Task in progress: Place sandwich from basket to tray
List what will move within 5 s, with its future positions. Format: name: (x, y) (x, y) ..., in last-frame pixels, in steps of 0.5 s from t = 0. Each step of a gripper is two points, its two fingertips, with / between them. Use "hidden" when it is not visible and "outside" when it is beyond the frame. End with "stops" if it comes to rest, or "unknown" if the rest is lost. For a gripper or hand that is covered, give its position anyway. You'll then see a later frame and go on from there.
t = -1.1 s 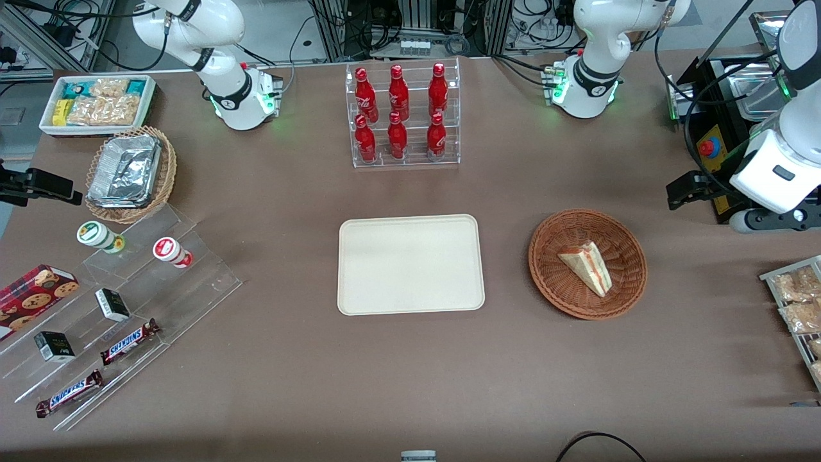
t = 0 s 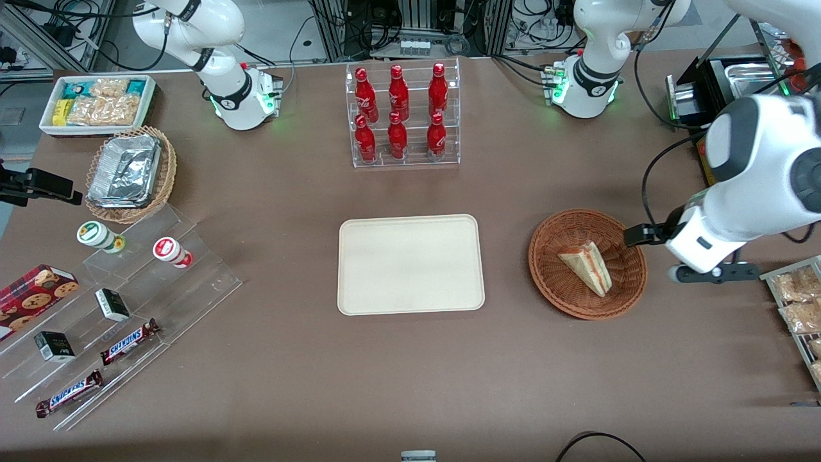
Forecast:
triangular sandwich: (586, 267) (586, 267) (586, 267) (586, 267) (586, 267) (586, 267) (589, 268) (563, 272) (499, 272) (442, 268) (422, 265)
gripper: (630, 243)/(674, 240) (606, 248)/(645, 243) (593, 254)/(621, 233) (584, 270)/(605, 245) (577, 269)/(598, 245) (578, 265)/(590, 250) (585, 261)/(590, 255) (568, 261)/(573, 257) (490, 258)/(495, 256) (437, 253)/(443, 252) (412, 246)/(417, 244)

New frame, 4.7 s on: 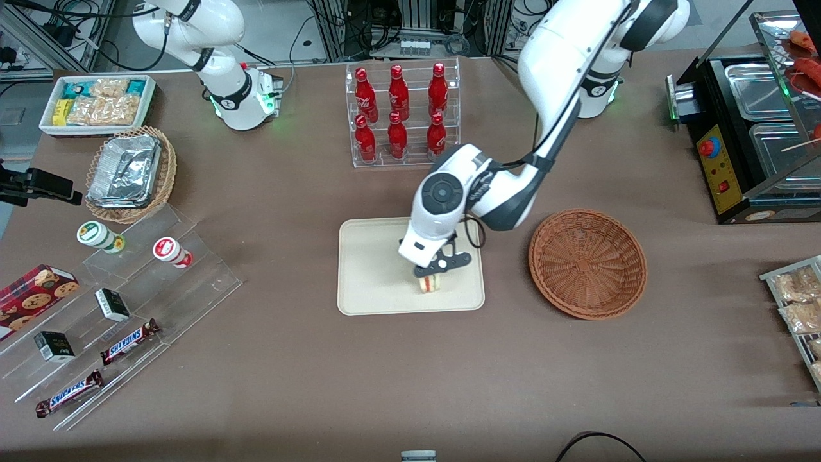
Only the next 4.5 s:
gripper: (424, 250)/(429, 249) (408, 245)/(414, 243) (409, 249)/(414, 247) (394, 256)/(417, 249) (389, 251)/(426, 240) (436, 260)/(476, 250) (516, 269)/(559, 260) (563, 251)/(610, 247) (649, 200)/(701, 201) (681, 162)/(735, 163)

